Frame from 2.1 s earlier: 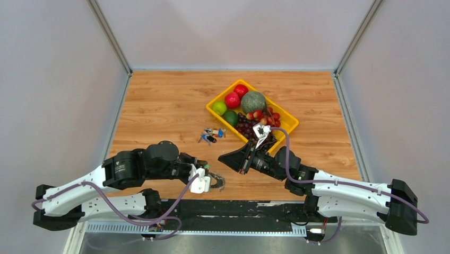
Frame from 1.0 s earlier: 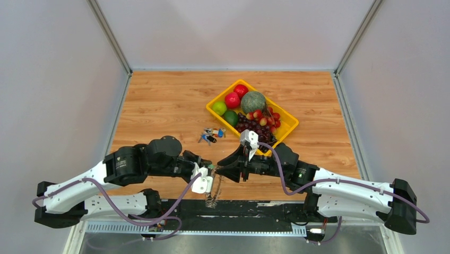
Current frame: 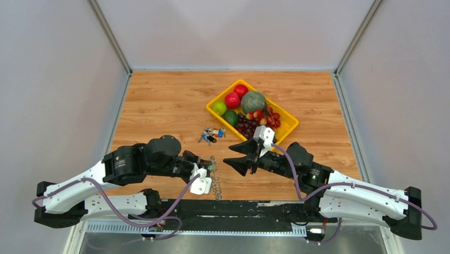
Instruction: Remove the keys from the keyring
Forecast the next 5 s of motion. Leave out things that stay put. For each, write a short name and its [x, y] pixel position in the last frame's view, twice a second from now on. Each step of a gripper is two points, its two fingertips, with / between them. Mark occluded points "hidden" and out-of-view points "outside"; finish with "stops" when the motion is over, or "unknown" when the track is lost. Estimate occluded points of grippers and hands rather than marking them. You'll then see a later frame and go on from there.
robot's right gripper: [224, 159]/[229, 147] [211, 150]/[218, 141] [222, 156]/[227, 147] [222, 170]/[225, 161] [216, 182]/[219, 174] [230, 165]/[233, 157] [223, 171]/[226, 165] [218, 170]/[221, 164] [218, 169]/[221, 162] [216, 171]/[218, 163] [215, 170]/[216, 163]

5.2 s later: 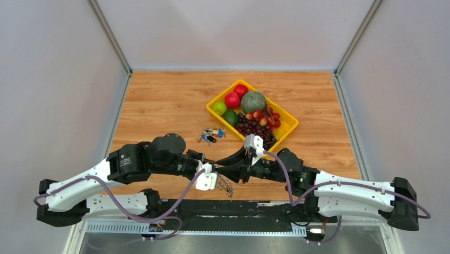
large metal keyring with small wire loops: [221, 182] [208, 177] [221, 178] [222, 176] [220, 176] [216, 178] [217, 176] stops
robot's right gripper: [215, 169]/[216, 163] [214, 165]/[214, 163] [214, 161]/[214, 161] [219, 159]/[219, 159] [219, 157]/[219, 156] [221, 162]/[225, 158] [216, 169]/[219, 163] [213, 168]/[217, 161] [211, 166]/[215, 157] [210, 167]/[212, 162] [213, 167]/[213, 167]

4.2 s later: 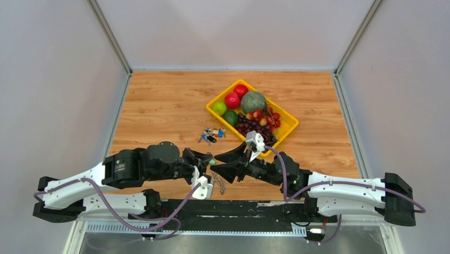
robot's left gripper: [212, 159]/[212, 159] [213, 158]/[213, 158] [213, 158]/[213, 158] [214, 161]/[214, 161] [217, 162]/[217, 162] [215, 157]/[215, 157] [215, 158]/[215, 158] [218, 162]/[218, 162] stops
robot's right gripper: [211, 166]/[214, 157] [212, 166]/[212, 165] [215, 166]/[215, 166] [225, 161]/[225, 161] [224, 160]/[224, 160] [219, 167]/[220, 165] [217, 169]/[219, 163] [225, 170]/[229, 157] [222, 176]/[226, 157] [219, 177]/[221, 159] [215, 170]/[216, 166]

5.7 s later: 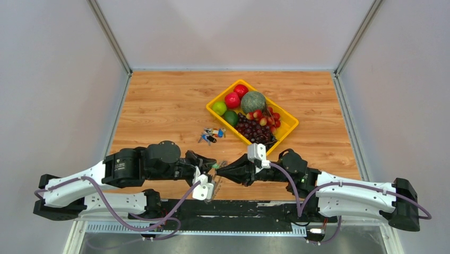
large metal keyring with small wire loops: [218, 180] [221, 177] [228, 176] [227, 175] [226, 175] [225, 175] [226, 177] [228, 176] [226, 174] [230, 173] [229, 173]
robot's right gripper: [215, 172]/[215, 171] [222, 171]/[223, 165] [230, 175]/[231, 165] [233, 174]/[235, 164] [225, 171]/[227, 164] [225, 168]/[226, 165] [226, 167]/[227, 163] [227, 166]/[229, 160] [225, 165]/[225, 164] stops

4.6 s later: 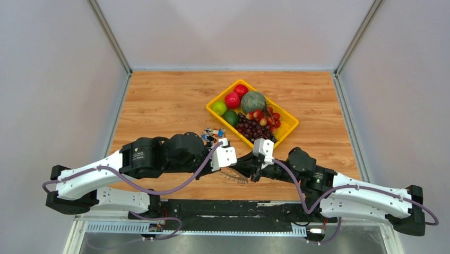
large metal keyring with small wire loops: [231, 173] [229, 173] [226, 174] [228, 173] [228, 175] [223, 183] [225, 181] [226, 182] [225, 182] [224, 183] [222, 186]
robot's left gripper: [221, 165]/[221, 165] [221, 165]/[221, 165] [221, 164]/[221, 164] [222, 164]/[222, 164] [222, 169]/[222, 169] [221, 174]/[221, 174] [223, 176]/[223, 176] [224, 177]/[224, 177] stops
robot's right gripper: [226, 163]/[226, 163] [226, 162]/[226, 162] [228, 161]/[229, 154] [239, 163]/[242, 154] [240, 163]/[243, 158] [234, 177]/[235, 172] [228, 182]/[229, 176] [227, 181]/[228, 175] [225, 178]/[225, 178] stops

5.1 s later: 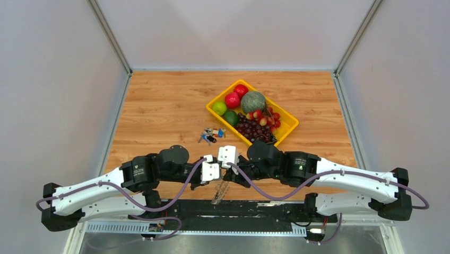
robot's right gripper: [224, 179]/[224, 179] [228, 180]/[230, 170] [237, 180]/[238, 172] [229, 175]/[230, 169] [225, 177]/[226, 172] [223, 179]/[224, 172] [224, 177]/[224, 173] [224, 176]/[224, 176] [229, 175]/[229, 175] [223, 173]/[223, 173] [220, 167]/[220, 167]

